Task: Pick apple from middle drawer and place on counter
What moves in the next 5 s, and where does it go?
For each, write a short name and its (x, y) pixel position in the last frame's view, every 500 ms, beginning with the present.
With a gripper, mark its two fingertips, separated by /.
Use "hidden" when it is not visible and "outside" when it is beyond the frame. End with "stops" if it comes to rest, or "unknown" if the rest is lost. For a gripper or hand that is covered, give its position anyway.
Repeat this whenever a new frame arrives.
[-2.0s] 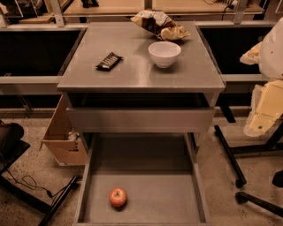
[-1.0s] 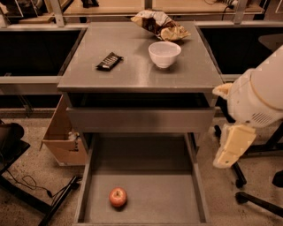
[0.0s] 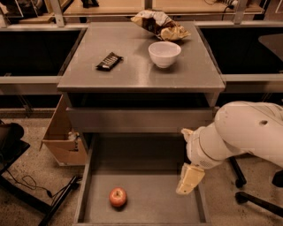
red apple: (118, 197) (118, 197) (118, 197) (118, 197) (118, 197) (118, 197) (118, 197) (117, 193) (115, 188) (120, 160) (124, 115)
robot gripper: (180, 192)/(182, 131) (173, 193)/(175, 134) (156, 201)/(160, 147) (140, 204)/(146, 156) (128, 207)/(136, 164) (122, 211)/(130, 173) (115, 209)/(123, 178) (111, 204)/(116, 181) (110, 200)/(114, 177) (114, 172)/(117, 149) (118, 128)/(119, 105)

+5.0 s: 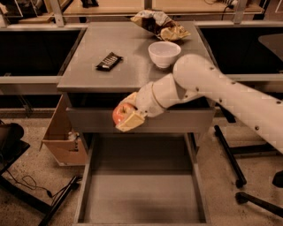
red apple: (124, 115) (119, 80) (113, 45) (106, 48) (100, 50) (95, 45) (95, 26) (96, 18) (94, 20) (96, 24) (105, 32)
robot gripper: (118, 128)/(119, 105) (111, 94)/(115, 71) (104, 60)/(111, 36) (98, 60)/(104, 39) (92, 60)/(98, 41) (88, 53)/(94, 37) (86, 33)/(93, 19) (86, 25)/(94, 11) (84, 25)/(93, 12) (85, 27)/(96, 16) (94, 32)/(107, 23)

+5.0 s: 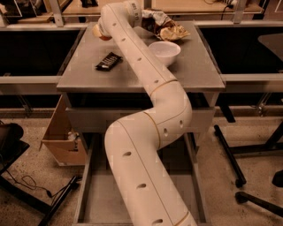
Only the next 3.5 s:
red apple: (105, 32) (105, 39) (107, 41) stops
robot gripper: (94, 32)/(107, 23) (95, 39)/(109, 30) (96, 42)/(110, 33) (96, 42)/(110, 33) (92, 43)/(115, 30) (88, 41)/(120, 23) (88, 32)/(119, 14) (101, 25)/(128, 5)

